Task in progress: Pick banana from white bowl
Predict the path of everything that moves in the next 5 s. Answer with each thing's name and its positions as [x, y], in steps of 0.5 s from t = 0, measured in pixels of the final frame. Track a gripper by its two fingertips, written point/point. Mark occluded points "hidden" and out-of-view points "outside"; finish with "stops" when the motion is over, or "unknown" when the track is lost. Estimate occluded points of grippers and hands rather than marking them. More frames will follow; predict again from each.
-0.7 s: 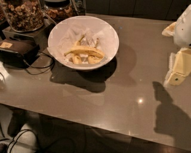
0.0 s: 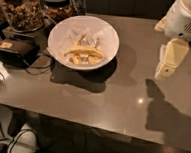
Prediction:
robot gripper: [160, 80]/[157, 76] [146, 70]/[143, 66] [131, 61]/[129, 57] [119, 57]/[117, 53] [111, 55]/[110, 51] [105, 54]/[104, 49] [97, 52]/[97, 47] [91, 50]/[91, 45] [88, 49]/[89, 44] [87, 50]/[88, 44] [88, 53]/[89, 46]

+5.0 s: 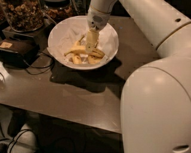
yellow banana: [86, 51] [86, 51] [86, 51] [87, 51] [87, 51] [88, 49] [89, 48] [91, 46] [93, 44] [97, 47] [99, 55]
robot gripper: [88, 53]/[89, 46] [88, 55]/[89, 47] [88, 55]/[89, 48] [88, 55]/[89, 49] [89, 55]/[90, 50] [90, 54]/[90, 48] [91, 53]/[92, 46] [93, 52]/[94, 45] [95, 51]/[95, 44] [99, 54]/[99, 46] [102, 63]/[102, 54]

